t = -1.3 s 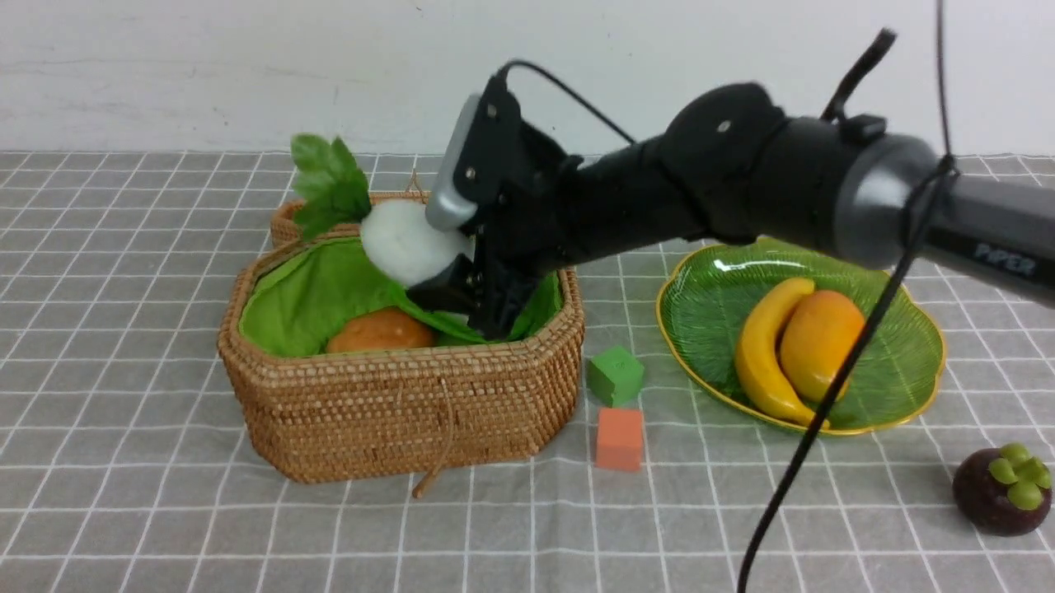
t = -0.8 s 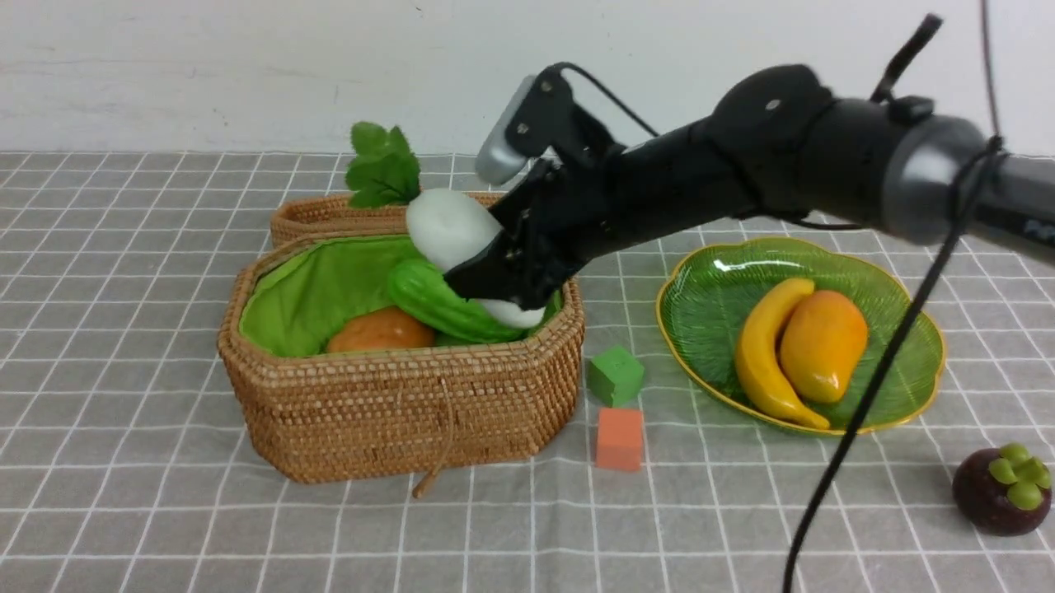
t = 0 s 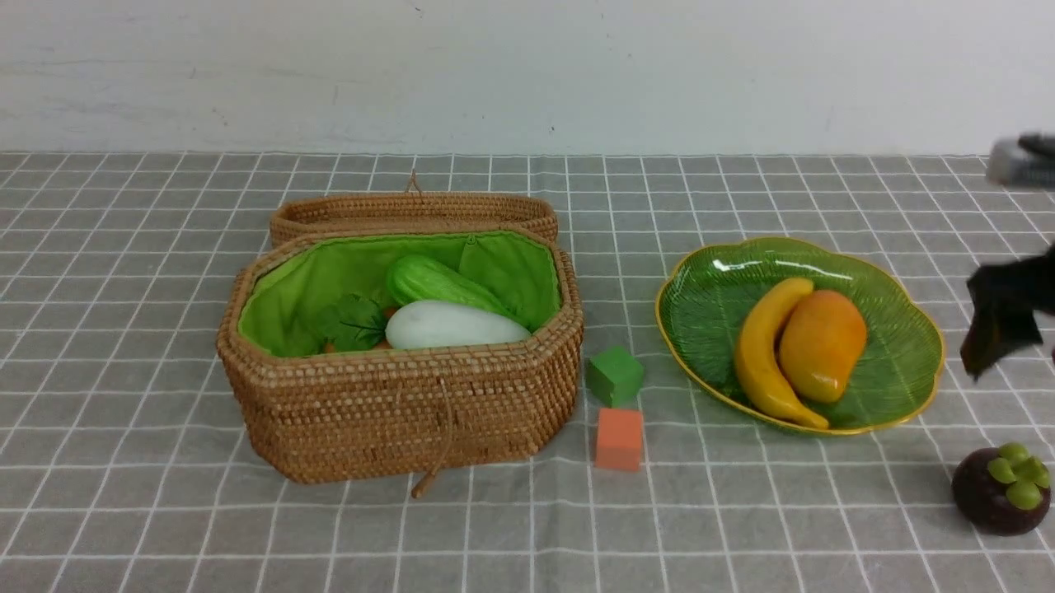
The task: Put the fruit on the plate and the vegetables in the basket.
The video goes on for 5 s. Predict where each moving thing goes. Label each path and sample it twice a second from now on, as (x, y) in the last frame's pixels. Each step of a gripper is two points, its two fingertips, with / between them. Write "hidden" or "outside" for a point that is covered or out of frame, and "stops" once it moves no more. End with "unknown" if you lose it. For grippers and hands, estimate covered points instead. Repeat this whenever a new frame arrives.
dark purple mangosteen: (1001, 489) (997, 489) (980, 352) (934, 295) (897, 343) (882, 379) stops
robot's right gripper: (963, 361)/(1048, 367) (955, 483)/(1040, 497) (962, 362)/(1037, 368) (874, 330)/(938, 332) (863, 348)/(943, 357) (972, 298)/(1036, 308) outside outside outside outside outside

